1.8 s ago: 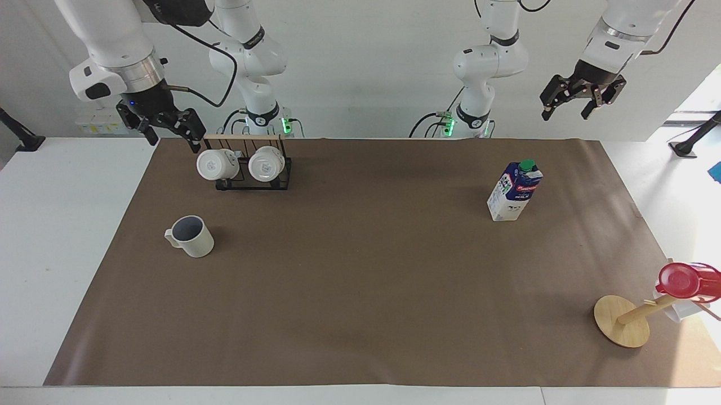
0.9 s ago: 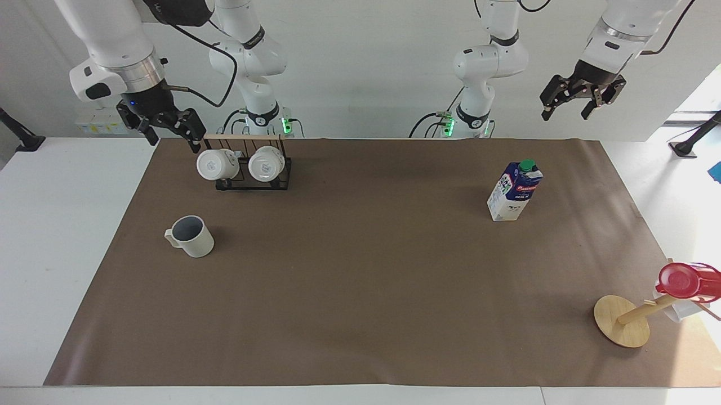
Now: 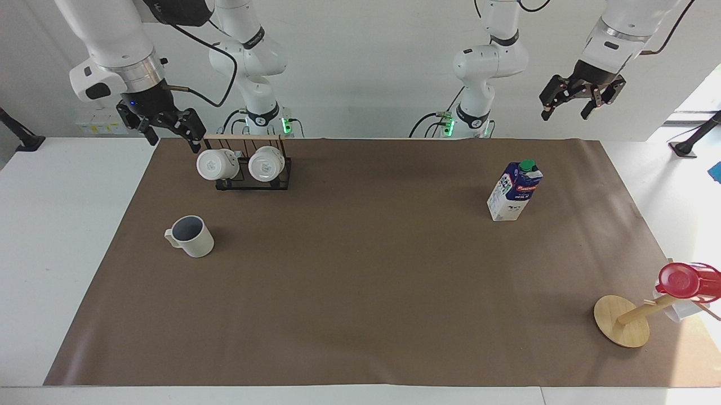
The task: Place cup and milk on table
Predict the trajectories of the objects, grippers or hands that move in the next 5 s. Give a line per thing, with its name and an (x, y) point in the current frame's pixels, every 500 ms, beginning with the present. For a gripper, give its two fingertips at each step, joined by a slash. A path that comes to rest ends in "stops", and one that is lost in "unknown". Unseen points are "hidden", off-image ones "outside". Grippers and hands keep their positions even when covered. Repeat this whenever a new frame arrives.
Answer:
robot's left gripper: (547, 117)/(584, 116) (547, 117)/(584, 116) (547, 117)/(584, 116) (547, 117)/(584, 116) (547, 117)/(584, 116) (547, 117)/(584, 116) (547, 117)/(584, 116) (547, 117)/(583, 116) (541, 122)/(577, 121) (534, 145)/(568, 144) (522, 158)/(555, 156)
robot's right gripper: (156, 143)/(195, 150) (156, 143)/(195, 150) (156, 143)/(195, 150) (156, 143)/(195, 150) (156, 143)/(195, 150) (153, 146)/(194, 152) (157, 168)/(197, 173) (168, 193)/(205, 196) (178, 208)/(212, 211) (178, 223)/(212, 224) (186, 231)/(218, 231)

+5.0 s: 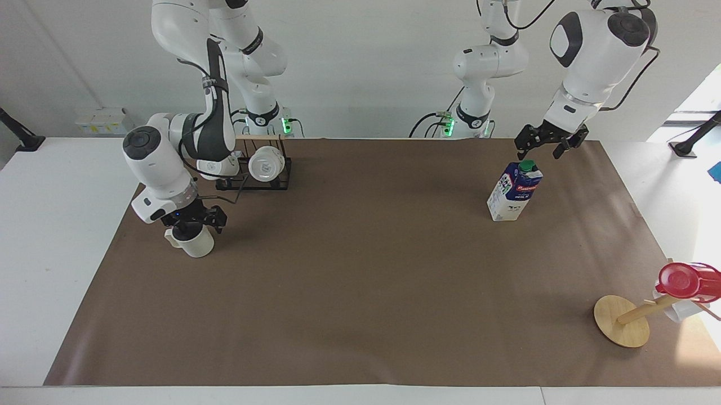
white mug with dark interior: (191, 236) (191, 236) (193, 237) (215, 242) (270, 232) (328, 216) (362, 211) (370, 210) stops
blue and white milk carton: (514, 191) (514, 191) (514, 191) (514, 191) (514, 191) (514, 191) (514, 191) (517, 192) (520, 191) (518, 187) (504, 174)
robot's left gripper: (522, 158)/(555, 156) (519, 161)/(552, 160) (514, 167)/(546, 165) (508, 172)/(540, 171) (507, 174)/(538, 173) (511, 177)/(534, 177) (515, 178)/(531, 178) (520, 177)/(535, 176) (524, 175)/(539, 175) (522, 171)/(538, 171) (505, 156)/(521, 156)
robot's right gripper: (186, 231)/(218, 231) (197, 235)/(215, 234) (206, 235)/(207, 235) (219, 239)/(221, 239) (288, 228)/(290, 228) (341, 211)/(342, 211) (382, 207)/(384, 207) (386, 207)/(388, 207) (384, 209)/(386, 209) (375, 207)/(398, 207) (325, 198)/(360, 201)

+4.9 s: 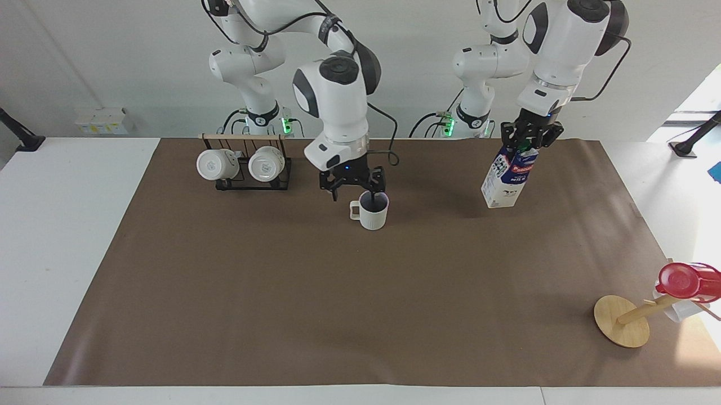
blue and white milk carton: (509, 175) (462, 166) (445, 173) (430, 184) (422, 191) stops
robot's left gripper: (510, 158)/(526, 157) (461, 148)/(475, 147) (442, 153)/(456, 153) (427, 169)/(442, 169) (420, 176)/(436, 176) (418, 180)/(436, 179) (413, 179)/(442, 178) (413, 162)/(445, 159) (463, 144)/(497, 139) (529, 117)/(564, 110) (544, 108)/(579, 103)
robot's right gripper: (336, 199)/(370, 201) (259, 191)/(295, 196) (204, 164)/(242, 169) (188, 151)/(227, 155) (184, 146)/(224, 150) stops

